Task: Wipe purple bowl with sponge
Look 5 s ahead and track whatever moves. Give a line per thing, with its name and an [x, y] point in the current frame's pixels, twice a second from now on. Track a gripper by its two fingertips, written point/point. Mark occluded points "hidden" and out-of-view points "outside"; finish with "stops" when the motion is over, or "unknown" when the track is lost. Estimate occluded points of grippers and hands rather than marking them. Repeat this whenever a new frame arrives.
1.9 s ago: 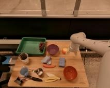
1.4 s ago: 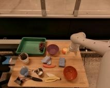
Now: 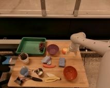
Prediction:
blue sponge: [62, 62] [62, 62] [62, 62] [62, 62] [62, 62] [63, 62] [63, 61] [61, 55] [57, 50] [55, 48] [55, 48]
robot's right gripper: [67, 54]/[77, 56] [65, 55]/[75, 56] [59, 57]/[68, 57] [59, 60]/[69, 59] [61, 62]/[70, 62] [64, 62]/[66, 62] [65, 62]/[66, 62] [63, 55]/[63, 55] [58, 48]/[59, 48] [56, 46]/[57, 46] [56, 47]/[57, 47]

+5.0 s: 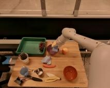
blue sponge: [55, 48] [54, 50] [53, 49] [54, 49] [54, 48] [54, 48] [52, 47] [52, 49] [53, 48] [51, 47] [51, 50]
robot's right gripper: [56, 47]/[57, 47] [55, 48]/[56, 48] [54, 47]/[55, 48] [53, 47]/[54, 47] [55, 48]/[56, 48] [55, 46]/[55, 46] [52, 46]/[53, 46] [53, 48]/[54, 48] [55, 46]/[56, 46] [51, 46]/[51, 46] [52, 49]/[53, 49]

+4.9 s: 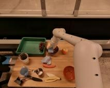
blue sponge: [51, 50] [52, 49] [53, 49] [53, 49] [52, 48] [51, 48] [49, 50] [53, 48] [53, 46] [53, 48] [53, 48]
purple bowl: [52, 50] [53, 50] [53, 50] [52, 51] [52, 52] [51, 52] [51, 52] [51, 52] [53, 52] [54, 53] [54, 53]
robot's right gripper: [51, 48]/[52, 48] [56, 49]/[56, 49] [52, 47]/[53, 47] [49, 50]/[50, 50] [52, 50]/[52, 50] [52, 46]/[53, 46] [49, 48]/[50, 48] [53, 48]/[54, 48] [54, 44]/[55, 44] [52, 47]/[53, 47] [54, 49]/[55, 49]

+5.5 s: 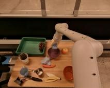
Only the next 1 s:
blue sponge: [55, 46] [53, 47] [53, 51]
robot's right gripper: [56, 45]/[56, 45] [54, 46]/[54, 46] [54, 50]/[55, 50]

